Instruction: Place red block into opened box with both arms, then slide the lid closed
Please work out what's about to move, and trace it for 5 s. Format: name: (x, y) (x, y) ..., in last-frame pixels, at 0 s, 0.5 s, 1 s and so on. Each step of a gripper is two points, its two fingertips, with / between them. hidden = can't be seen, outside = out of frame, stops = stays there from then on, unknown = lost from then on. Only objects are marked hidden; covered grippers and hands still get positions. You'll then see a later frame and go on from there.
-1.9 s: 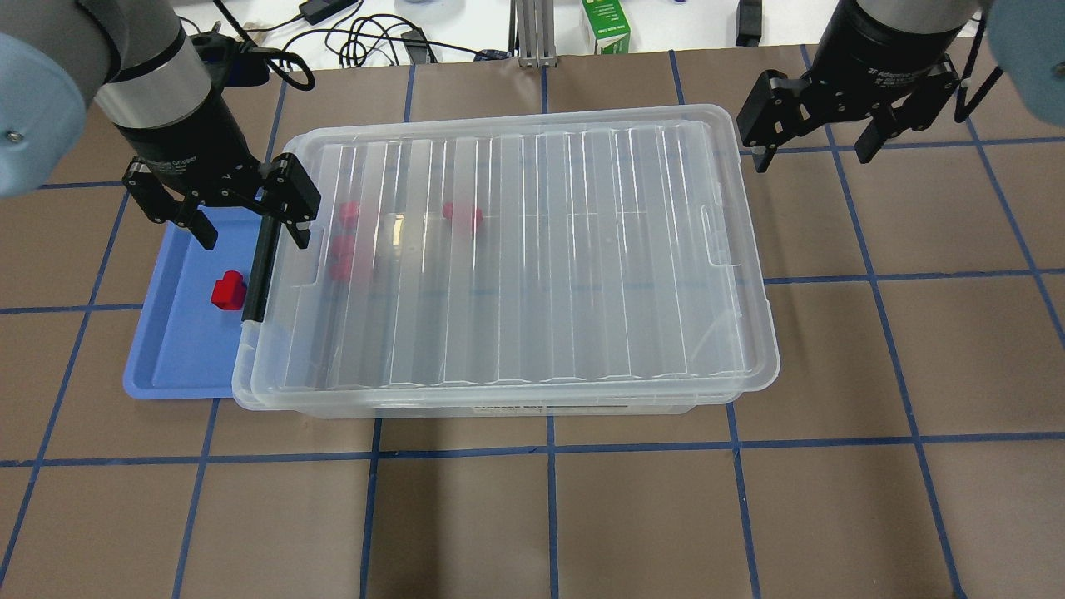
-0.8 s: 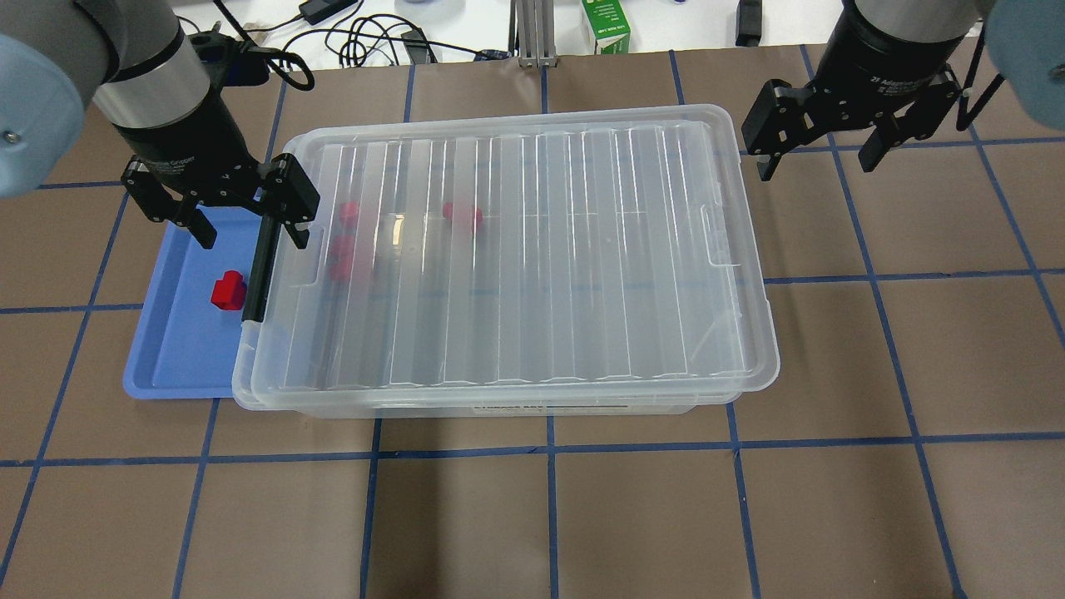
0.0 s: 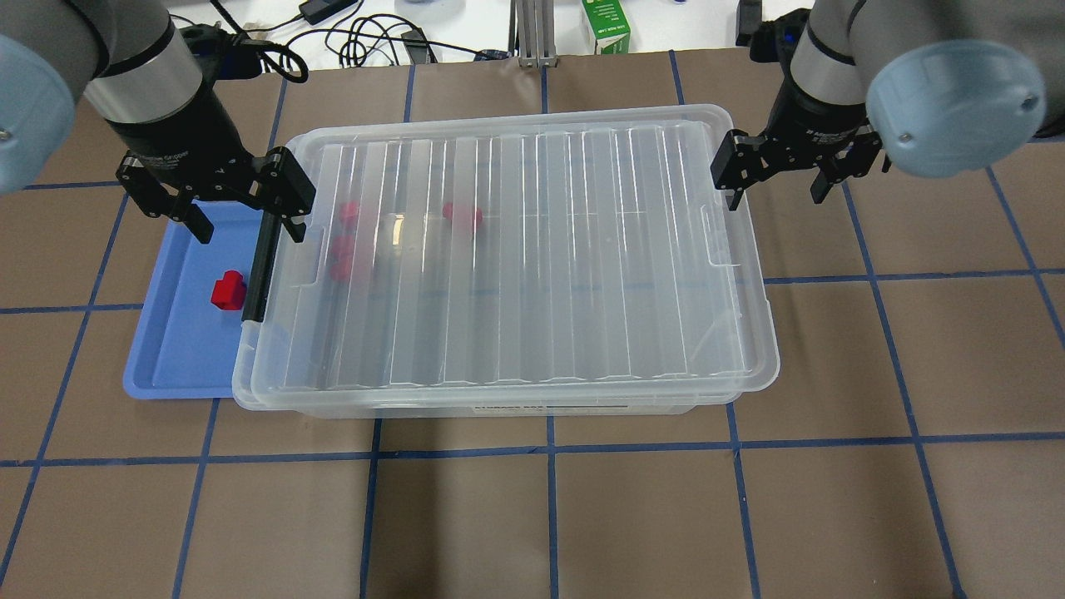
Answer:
clear plastic lid: (514, 256) (533, 254) (582, 251) (609, 250) (640, 248) (667, 246) (691, 246) stops
red block: (228, 291) (228, 291) (228, 291) (228, 291) (228, 291) (228, 291) (227, 291) (218, 281) (177, 243) (173, 209) (251, 213)
robot's left gripper: (207, 236)/(291, 234) (147, 230)/(227, 227) (113, 238)/(183, 238) (141, 260)/(204, 260) (167, 275)/(224, 275) (190, 286)/(243, 285) (208, 296)/(248, 295) (218, 287)/(238, 287) (170, 242)/(192, 241) (159, 211)/(185, 209) (254, 219)/(281, 216)
robot's right gripper: (723, 218)/(795, 213) (733, 224)/(802, 215) (790, 218)/(859, 208) (830, 214)/(898, 201) (857, 215)/(925, 200) (889, 215)/(957, 197) (912, 214)/(980, 196) (918, 211)/(987, 192) (954, 168)/(1031, 149) (1015, 149)/outside (947, 150)/(1050, 140)

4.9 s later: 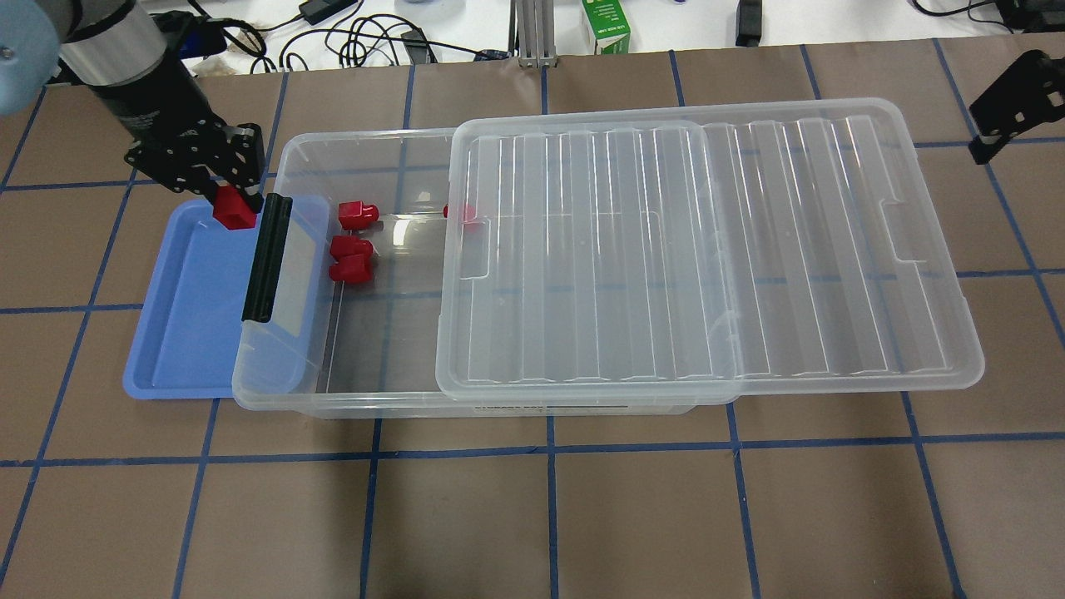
red block: (235, 206) (299, 233) (336, 255) (370, 277) (385, 290) (387, 294) (389, 300) (389, 306) stops
robot's left gripper: (230, 212)/(257, 208) (303, 245)/(330, 242) (347, 277)/(371, 274) (372, 285)/(395, 283) (380, 293)/(402, 292) (383, 300)/(404, 298) (384, 306)/(406, 304) (383, 310)/(405, 308) (376, 308)/(411, 305) (355, 288)/(406, 282) (325, 246)/(389, 239)
robot's right gripper: (981, 154)/outside (844, 132)/(942, 127) (783, 124)/(876, 119) (772, 124)/(863, 121) (775, 124)/(866, 121) (776, 124)/(867, 121) (776, 124)/(868, 120) (776, 124)/(868, 120) (776, 125)/(868, 121) (784, 126)/(876, 121) (827, 127)/(920, 119)

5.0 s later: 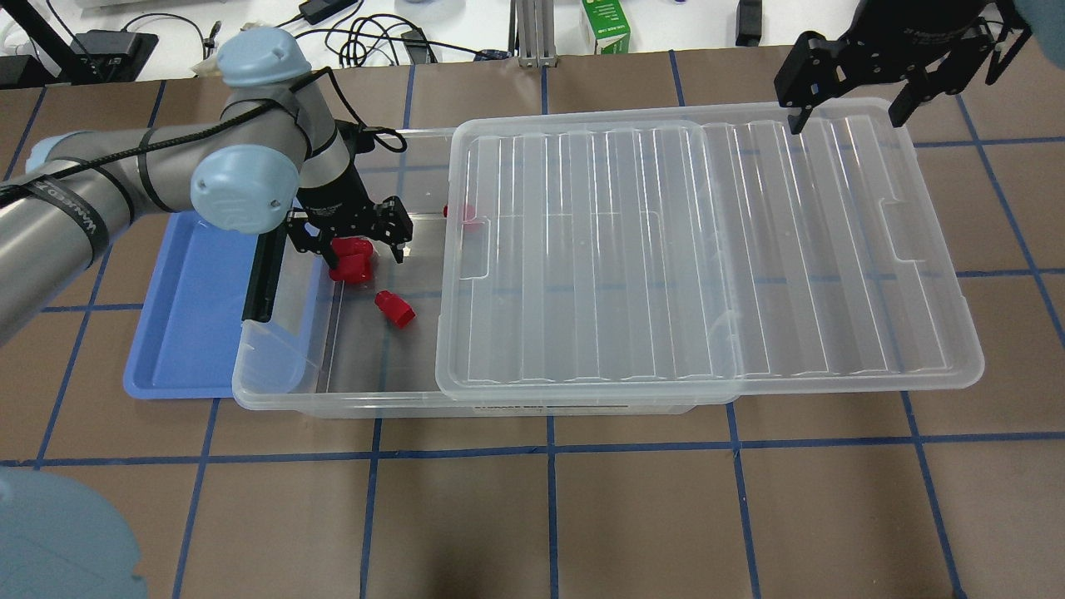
clear plastic lid: (694, 246) (694, 246) (694, 246) (694, 246) (694, 246) (653, 246) (592, 251) (556, 253) (527, 255) (516, 255) (516, 255)
robot's left gripper: (325, 246)/(389, 239) (291, 225)/(363, 219) (257, 230)/(337, 227) (244, 233)/(325, 232) stops
robot's right gripper: (829, 127)/(922, 119) (963, 137)/(1057, 118) (1016, 187)/outside (968, 230)/(1041, 217) (948, 240)/(1020, 231) (900, 233)/(973, 228) (838, 227)/(911, 224) (786, 226)/(859, 222) (767, 225)/(839, 221) (767, 198)/(840, 192) (803, 147)/(890, 139)

